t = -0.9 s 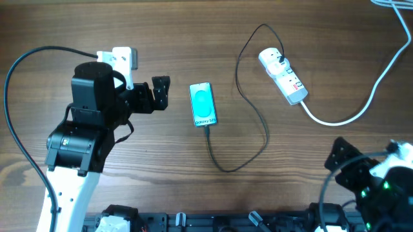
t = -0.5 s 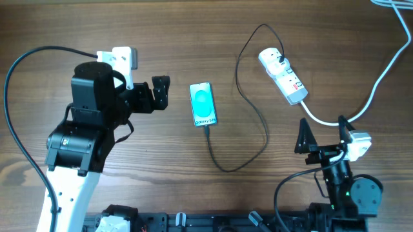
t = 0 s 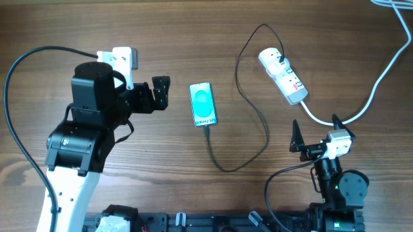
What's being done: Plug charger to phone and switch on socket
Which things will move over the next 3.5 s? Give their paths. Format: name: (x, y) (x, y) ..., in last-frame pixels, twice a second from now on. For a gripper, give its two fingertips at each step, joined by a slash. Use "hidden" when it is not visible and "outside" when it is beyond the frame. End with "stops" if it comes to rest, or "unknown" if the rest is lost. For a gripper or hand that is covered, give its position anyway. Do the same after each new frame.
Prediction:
robot's left gripper: (133, 78)/(168, 80) (133, 78)/(168, 80) (133, 82)/(168, 83) (126, 118)/(157, 118) (116, 124)/(147, 124) (107, 123)/(142, 123) (98, 125)/(134, 121) (98, 125)/(134, 121)

